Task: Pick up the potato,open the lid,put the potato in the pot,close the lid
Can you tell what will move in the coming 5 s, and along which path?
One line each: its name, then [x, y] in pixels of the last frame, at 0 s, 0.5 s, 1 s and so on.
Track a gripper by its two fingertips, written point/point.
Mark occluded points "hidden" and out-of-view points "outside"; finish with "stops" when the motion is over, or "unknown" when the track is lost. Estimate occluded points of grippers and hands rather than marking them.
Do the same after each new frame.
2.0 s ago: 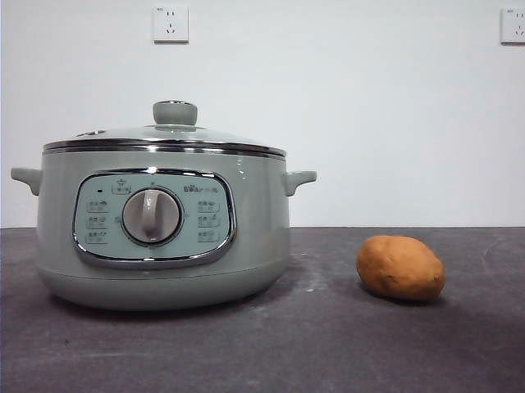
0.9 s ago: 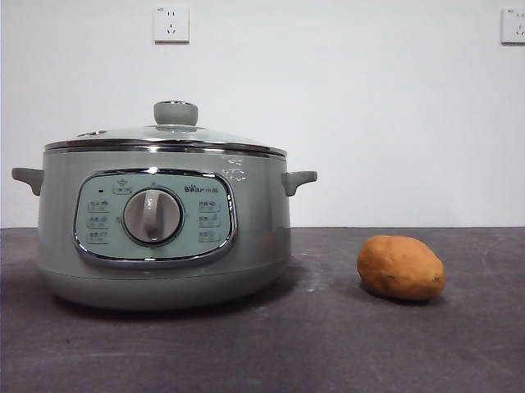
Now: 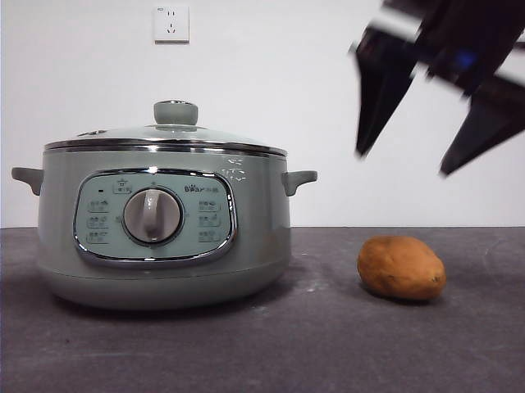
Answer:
orange-brown potato: [400, 268] [397, 268] [408, 226] [437, 129] [445, 103] [380, 38] [255, 80] hidden hidden hidden hidden
glass pot lid with knob: [166, 134] [166, 134] [166, 134] [166, 134] [166, 134] [137, 41] hidden hidden hidden [82, 5] [117, 53]
left gripper: outside outside outside [155, 121]/[197, 106] [157, 124]/[199, 117] outside outside outside outside outside outside
right gripper: [360, 156]/[443, 174] [355, 268]/[424, 264] [372, 225]/[438, 220] [400, 125]/[474, 124] [407, 99]/[484, 99] [355, 29]/[416, 39] [230, 70]/[286, 80] [160, 164]/[216, 168] [152, 195]/[219, 199] outside outside

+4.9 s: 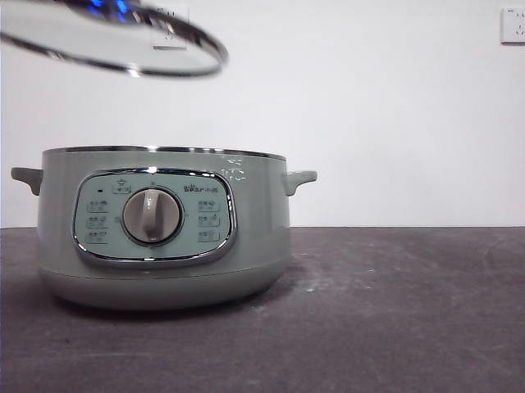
glass pot lid with knob: [105, 34] [148, 99] [163, 129] stops
left gripper: outside [158, 110]/[203, 111] [157, 115]/[200, 116] [155, 119]/[201, 117] [158, 80]/[204, 70] outside outside outside [110, 34]/[116, 26] outside outside

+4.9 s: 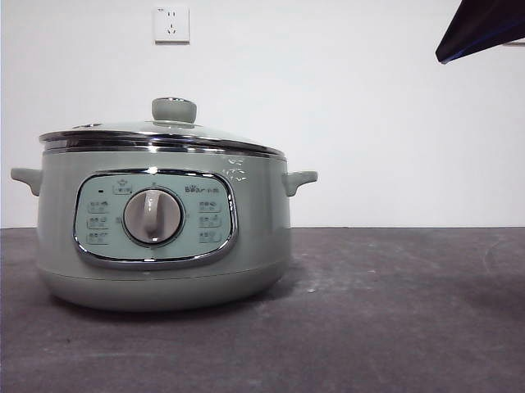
right gripper: [437, 56]/[444, 63] [437, 56]/[444, 64] [466, 51]/[473, 59] outside outside outside outside outside outside outside outside

